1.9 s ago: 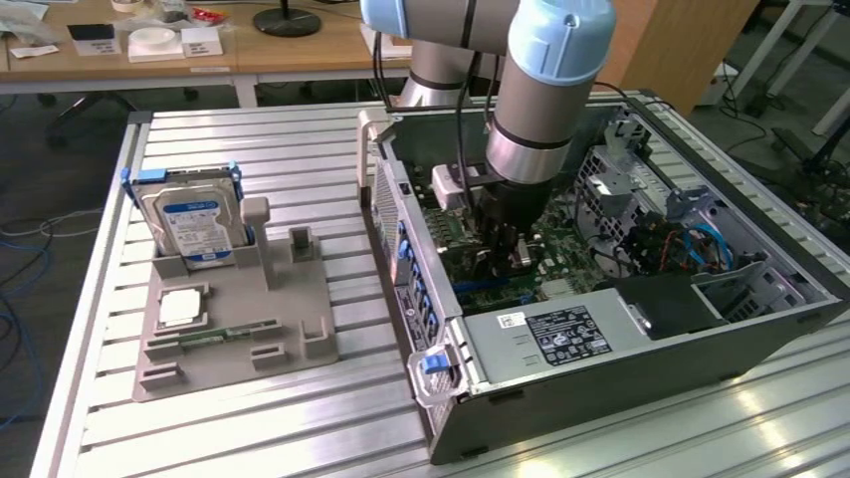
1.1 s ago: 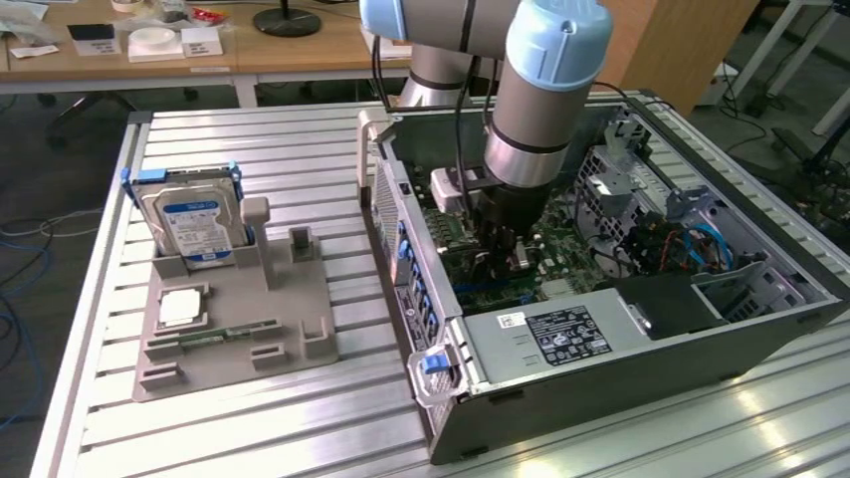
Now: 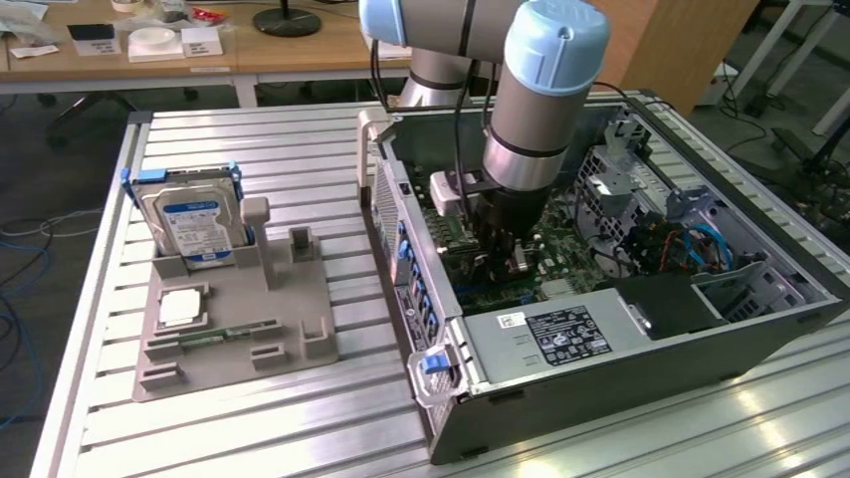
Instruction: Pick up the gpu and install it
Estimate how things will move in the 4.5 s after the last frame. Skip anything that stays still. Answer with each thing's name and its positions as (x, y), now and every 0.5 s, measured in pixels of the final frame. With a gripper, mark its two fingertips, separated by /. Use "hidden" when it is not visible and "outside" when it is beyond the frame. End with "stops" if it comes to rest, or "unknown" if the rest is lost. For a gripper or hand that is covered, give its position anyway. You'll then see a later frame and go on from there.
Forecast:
gripper: (484, 272)/(489, 283) (480, 276)/(485, 287) (479, 278)/(484, 289) (479, 278)/(484, 289) (478, 275)/(485, 290) (481, 268)/(488, 284) (484, 258)/(491, 274) (488, 246)/(495, 262) (490, 243)/(497, 259) (492, 249)/(494, 253)

